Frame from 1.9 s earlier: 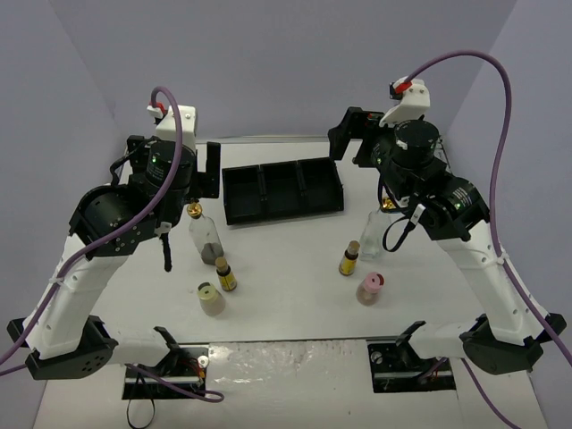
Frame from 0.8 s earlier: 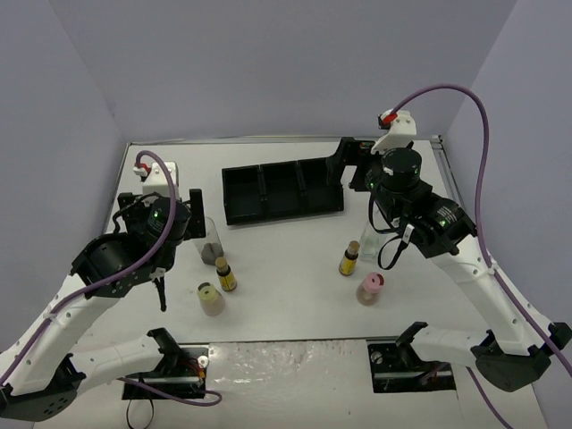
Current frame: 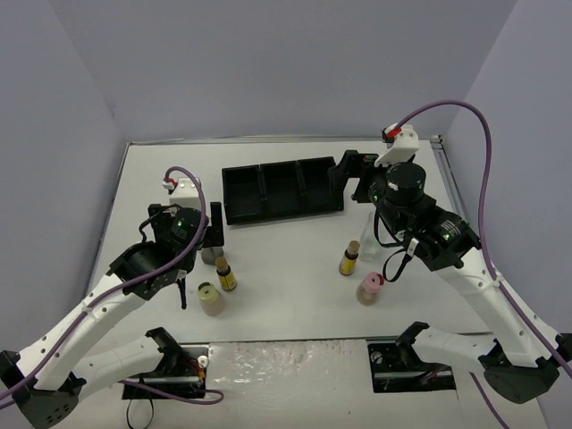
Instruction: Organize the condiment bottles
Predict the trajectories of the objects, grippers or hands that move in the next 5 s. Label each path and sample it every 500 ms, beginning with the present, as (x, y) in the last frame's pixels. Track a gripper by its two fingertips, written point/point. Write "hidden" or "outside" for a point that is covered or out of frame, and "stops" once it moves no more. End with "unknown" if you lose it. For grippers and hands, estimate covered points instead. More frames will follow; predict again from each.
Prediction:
robot's left gripper: (177, 224)/(214, 222) (181, 223)/(216, 221) (182, 228)/(216, 225) (185, 229)/(217, 225) (186, 229)/(217, 223) (187, 230)/(218, 224) (194, 232)/(226, 229) (188, 232)/(220, 227) (199, 226)/(216, 223) (199, 219)/(216, 217) (215, 166)/(233, 165)
robot's right gripper: (329, 170)/(365, 169) (330, 174)/(366, 173) (328, 178)/(364, 177) (329, 182)/(364, 181) (329, 186)/(364, 185) (328, 190)/(363, 188) (327, 193)/(361, 191) (332, 193)/(366, 191) (333, 195)/(368, 193) stops

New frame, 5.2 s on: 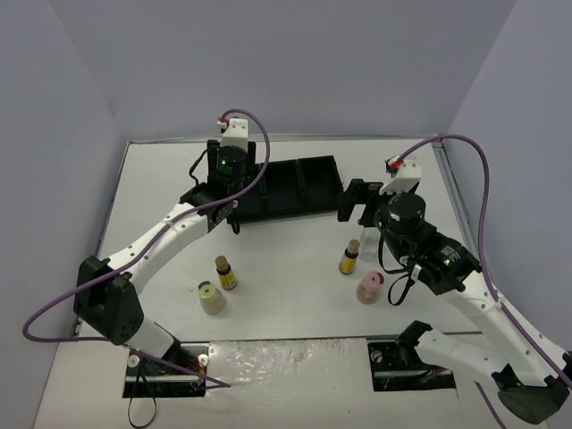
robot's left gripper: (224, 158)/(242, 158) (237, 151)/(253, 152) (240, 146)/(255, 147) (239, 158)/(253, 158) (237, 158)/(252, 157) (231, 158)/(258, 156) (229, 152)/(259, 150) (223, 171)/(256, 170) (189, 190)/(227, 185) (180, 193)/(219, 190) (171, 192)/(210, 189)
robot's right gripper: (338, 196)/(373, 195) (338, 198)/(373, 196) (339, 199)/(375, 196) (341, 203)/(376, 200) (341, 206)/(376, 203) (341, 207)/(377, 203) (345, 208)/(381, 205) (359, 207)/(396, 209) (367, 217)/(405, 219) (365, 212)/(400, 216) (358, 216)/(391, 219)

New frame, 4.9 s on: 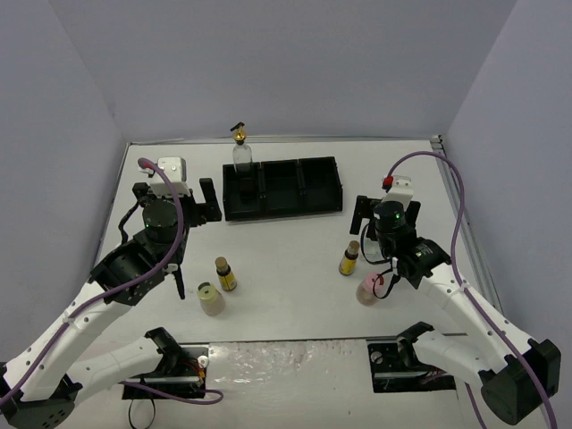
clear gold-spout glass bottle: (376, 231) (376, 231) (376, 230) (376, 229) (377, 222) (365, 186) (319, 174) (268, 179) (247, 178) (239, 179) (240, 179)
robot's left gripper: (172, 192)/(211, 189) (169, 193)/(208, 190) (168, 195)/(207, 193) (168, 195)/(207, 193) (166, 195)/(206, 193) (161, 195)/(201, 191) (146, 197)/(187, 191) (137, 198)/(179, 191) (134, 200)/(177, 193) (128, 202)/(171, 195) (129, 202)/(172, 195)
robot's right gripper: (357, 217)/(391, 220) (358, 219)/(390, 223) (363, 216)/(389, 220) (367, 216)/(384, 219) (369, 213)/(386, 216) (360, 174)/(378, 176) (301, 154)/(319, 153) (255, 160)/(273, 157) (232, 162)/(249, 158) (225, 170)/(241, 167) (230, 171)/(247, 167)

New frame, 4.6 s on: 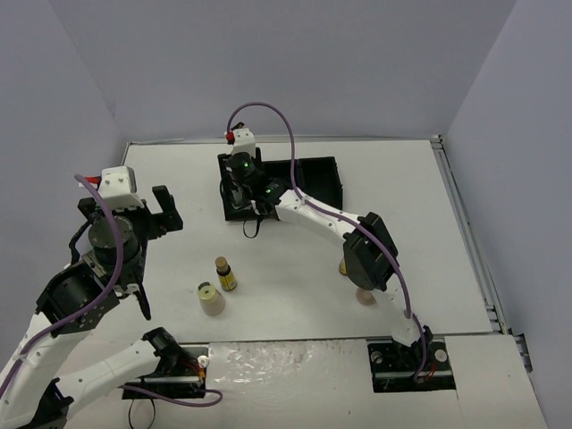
robot's left gripper: (129, 202)/(171, 195) (129, 202)/(172, 195) (129, 203)/(171, 196) (125, 206)/(167, 198) (128, 212)/(170, 204) (183, 249)/(218, 245) (208, 257)/(243, 255) (209, 261)/(242, 256) (212, 266)/(244, 260) (216, 267)/(242, 262) (224, 266)/(234, 264)
robot's right gripper: (227, 171)/(243, 168) (231, 171)/(247, 168) (230, 172)/(249, 168) (226, 170)/(253, 165) (243, 175)/(273, 168) (276, 179)/(309, 174) (285, 192)/(318, 187) (293, 193)/(326, 188) (296, 197)/(328, 192) stops

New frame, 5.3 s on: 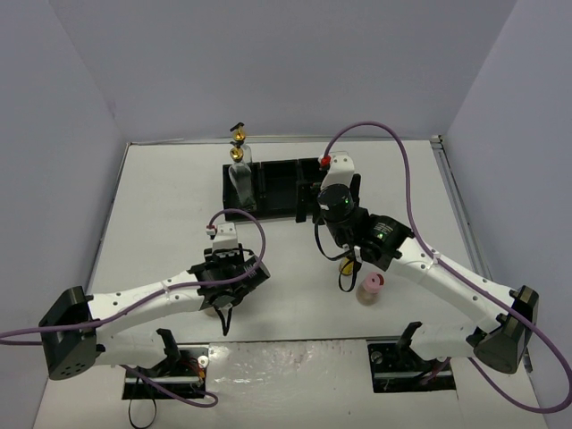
robot's left gripper: (224, 265)/(234, 263) (223, 265)/(238, 262) (222, 266)/(240, 263) (227, 263)/(234, 261) (238, 247)/(249, 247) (274, 207)/(284, 208) (282, 175)/(292, 176) (285, 169)/(294, 170) (287, 163)/(295, 165) (277, 161)/(300, 163) (273, 164)/(298, 167)
robot's right gripper: (299, 200)/(330, 195) (301, 200)/(332, 196) (301, 200)/(332, 196) (303, 200)/(334, 196) (308, 200)/(340, 196) (351, 178)/(382, 182) (358, 173)/(388, 178) (359, 173)/(390, 177) (360, 175)/(390, 179) stops

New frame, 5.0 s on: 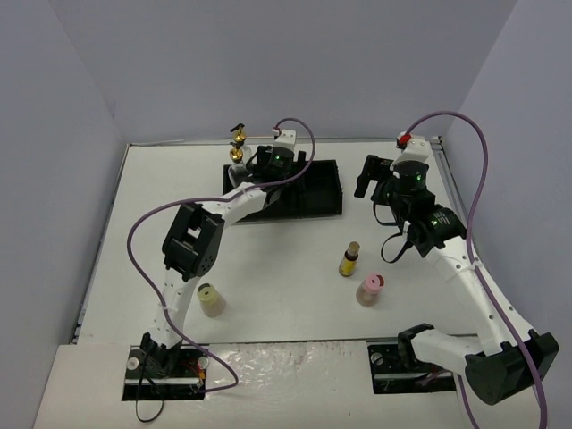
small yellow-label bottle: (349, 259) (349, 259) (349, 259) (349, 259) (349, 259) (349, 259) (349, 259) (349, 259) (345, 254) (332, 239) (293, 193)
robot's left gripper: (273, 164)/(298, 167) (279, 155)/(305, 161) (279, 159)/(308, 167) (260, 162)/(296, 171) (212, 166)/(252, 172) (205, 171)/(245, 177) (198, 174)/(239, 179) (197, 174)/(238, 180) (193, 175)/(235, 180) (185, 178)/(227, 183) (177, 182)/(219, 185)
robot's right gripper: (360, 178)/(390, 182) (360, 185)/(390, 189) (358, 214)/(388, 217) (342, 239)/(370, 239) (338, 244)/(364, 244) (334, 252)/(358, 253) (340, 254)/(360, 255) (342, 253)/(356, 254) (341, 252)/(351, 253) (327, 234)/(338, 234) (287, 185)/(298, 184)

